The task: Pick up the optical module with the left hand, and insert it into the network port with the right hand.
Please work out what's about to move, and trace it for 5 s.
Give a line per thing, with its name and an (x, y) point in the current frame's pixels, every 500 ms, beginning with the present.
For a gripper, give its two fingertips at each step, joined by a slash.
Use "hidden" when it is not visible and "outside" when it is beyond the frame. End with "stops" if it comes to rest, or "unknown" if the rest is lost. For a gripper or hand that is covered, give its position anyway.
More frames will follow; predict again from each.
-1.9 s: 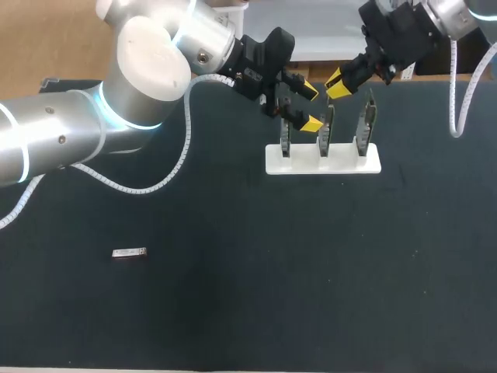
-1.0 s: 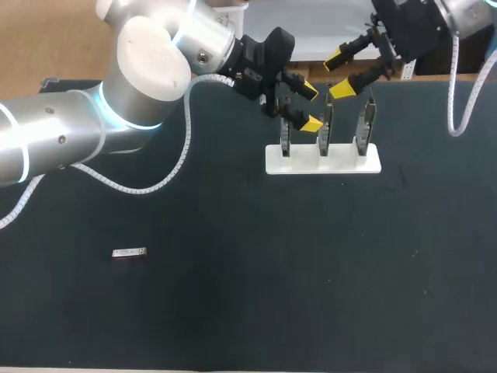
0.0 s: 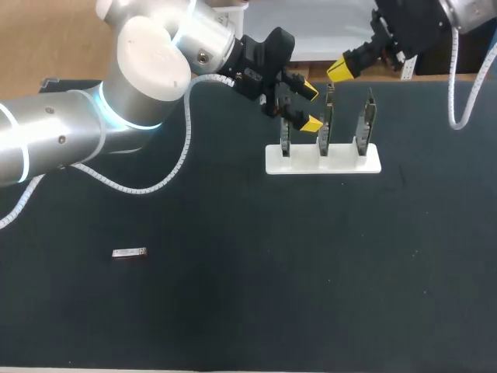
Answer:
silver optical module: (329, 96) (329, 97) (328, 102) (328, 106) stops
robot's right gripper: (331, 77)/(331, 77) (329, 82)/(329, 82) (329, 89)/(328, 89) (327, 94)/(327, 94) (327, 97)/(327, 96) (333, 70)/(333, 70) (381, 77)/(381, 77) (393, 89)/(393, 89) (395, 91)/(395, 91) (391, 89)/(391, 89) (389, 88)/(389, 88)

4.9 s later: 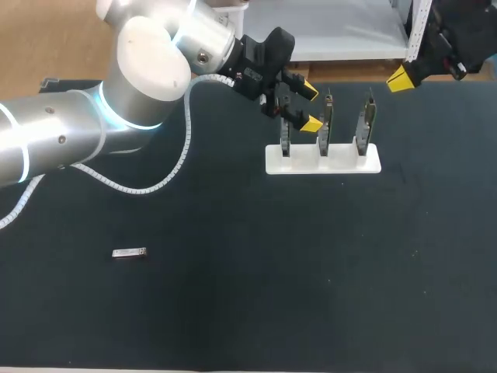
robot's left gripper: (314, 98)/(318, 126) (314, 98)/(318, 126) (314, 98)/(318, 126) (315, 98)/(319, 126) (304, 78)/(305, 110) (237, 82)/(237, 120) (156, 155)/(155, 197) (129, 208)/(127, 252) (115, 231)/(113, 274) (114, 235)/(110, 276) (120, 237)/(117, 279)
robot's right gripper: (389, 88)/(389, 88) (388, 88)/(388, 88) (389, 95)/(384, 82) (392, 102)/(382, 76) stops

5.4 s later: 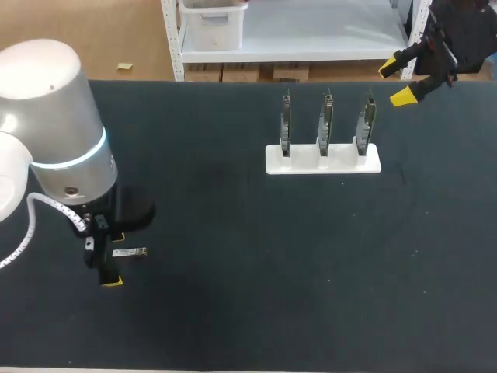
silver optical module: (129, 253) (129, 253) (129, 253) (131, 247) (136, 232) (143, 211) (135, 106) (187, 25) (274, 5) (333, 15) (359, 33)
robot's left gripper: (118, 241)/(116, 282) (120, 244)/(118, 285) (120, 247)/(119, 287) (121, 257)/(121, 271) (122, 256)/(122, 261) (132, 214)/(133, 220) (127, 119)/(130, 124) (180, 35)/(184, 40) (273, 6)/(275, 11) (336, 21)/(337, 26) (361, 45)/(362, 49)

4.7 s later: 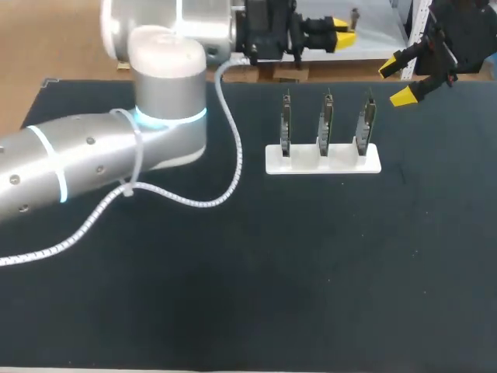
silver optical module: (353, 23) (363, 40) (368, 49) (373, 58) (376, 61) (379, 65) (381, 66) stops
robot's left gripper: (352, 33)/(353, 38) (363, 49)/(364, 54) (369, 59)/(370, 64) (373, 67)/(374, 72) (376, 71)/(377, 76) (379, 75)/(380, 80) (381, 75)/(382, 80) (380, 76)/(381, 81) stops

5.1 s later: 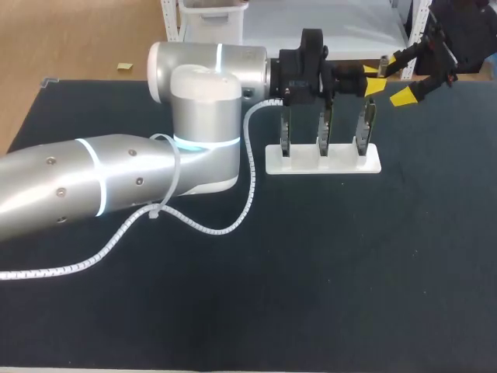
robot's right gripper: (392, 102)/(381, 76) (392, 102)/(381, 76) (392, 102)/(382, 76) (403, 83)/(396, 57) (403, 72)/(392, 45) (386, 76)/(376, 49) (382, 76)/(372, 48) (381, 77)/(372, 49) (383, 80)/(373, 52) (383, 80)/(373, 52) (381, 76)/(374, 53)

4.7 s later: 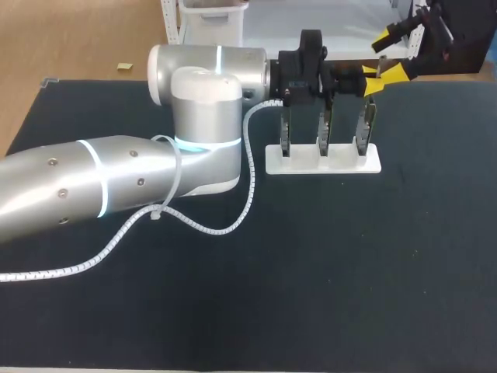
robot's left gripper: (381, 79)/(382, 83) (381, 79)/(382, 83) (380, 79)/(382, 83) (379, 71)/(385, 92) (372, 67)/(381, 98) (362, 74)/(370, 107) (359, 78)/(365, 110) (358, 86)/(365, 117) (358, 91)/(363, 124) stops
robot's right gripper: (383, 79)/(373, 51) (379, 71)/(374, 57) (376, 66)/(374, 62) stops

